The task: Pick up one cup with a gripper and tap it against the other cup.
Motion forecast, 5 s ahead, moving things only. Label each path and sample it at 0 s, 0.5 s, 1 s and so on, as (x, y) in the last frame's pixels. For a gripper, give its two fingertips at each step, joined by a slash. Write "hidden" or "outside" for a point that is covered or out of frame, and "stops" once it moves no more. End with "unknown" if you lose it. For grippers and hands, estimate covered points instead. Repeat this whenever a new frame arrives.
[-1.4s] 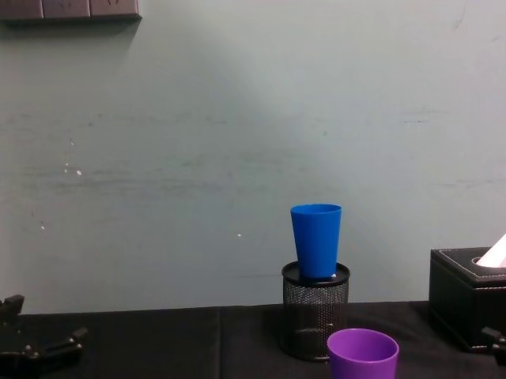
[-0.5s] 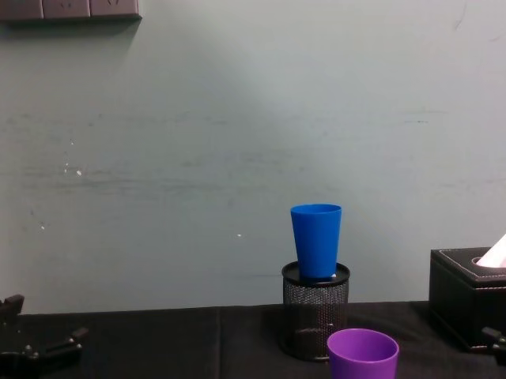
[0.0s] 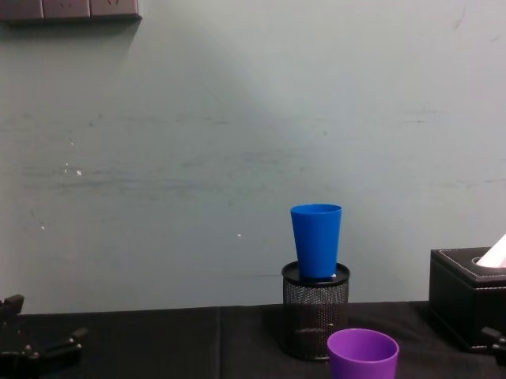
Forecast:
purple plastic cup: (362, 373) (362, 373) (362, 373) (362, 373) (362, 372) (362, 372) (363, 354) (363, 323) (364, 293) (364, 283) (364, 284)
robot's right gripper: (487, 336)/outside (477, 356)/outside outside/(463, 342) outside/(413, 351) outside/(388, 350) outside/(371, 353) (333, 370)/(365, 348) (338, 311)/(369, 291) (336, 269)/(367, 253) (336, 274)/(367, 257) (335, 275)/(366, 259)

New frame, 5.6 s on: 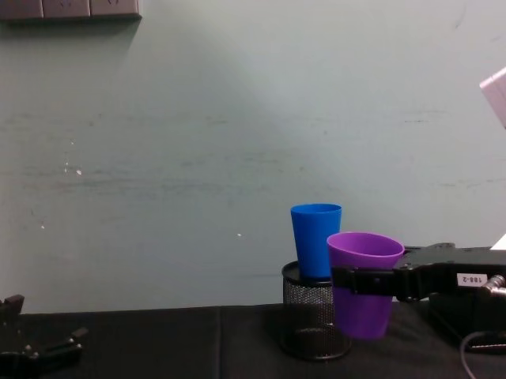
purple plastic cup: (364, 284) (364, 284) (364, 284) (364, 284) (364, 284) (364, 284) (364, 284) (355, 278) (337, 265) (329, 259) (324, 254)
robot's right gripper: (335, 276)/(367, 259) (335, 276)/(367, 259) (335, 276)/(367, 259) (335, 276)/(367, 259) (335, 276)/(367, 259) (335, 276)/(367, 259) (335, 276)/(367, 259) (331, 277)/(363, 260) (309, 254)/(339, 242) (303, 244)/(333, 237) (297, 239)/(327, 234)

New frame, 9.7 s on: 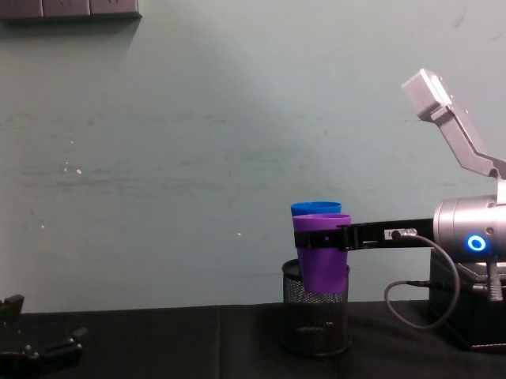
purple plastic cup: (323, 253) (323, 253) (323, 253) (323, 253) (323, 253) (323, 253) (323, 253) (324, 254) (330, 256) (338, 257) (348, 259)
robot's right gripper: (298, 240)/(328, 235) (298, 240)/(328, 235) (298, 240)/(328, 234) (298, 240)/(328, 235) (298, 240)/(328, 234) (298, 240)/(328, 234) (298, 240)/(328, 234) (299, 240)/(328, 234) (302, 242)/(332, 236) (314, 241)/(345, 232) (317, 243)/(348, 234)

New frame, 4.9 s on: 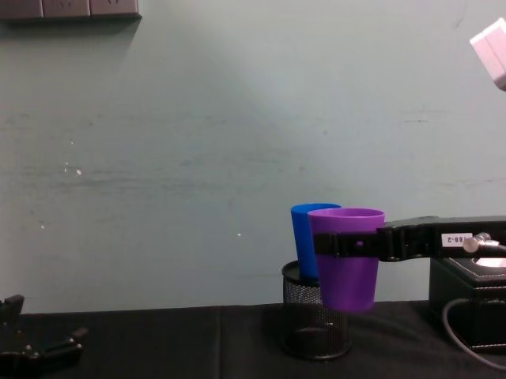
purple plastic cup: (347, 258) (350, 263) (353, 279) (359, 313) (365, 348) (368, 364) (369, 369) (369, 373) stops
robot's right gripper: (317, 243)/(348, 234) (316, 243)/(348, 233) (332, 277)/(364, 263) (348, 323)/(381, 305) (342, 352)/(374, 333) (338, 368)/(369, 348) (338, 371)/(370, 351) (335, 363)/(379, 339) (373, 288)/(420, 271) (440, 293)/(499, 284) (440, 315)/(503, 294)

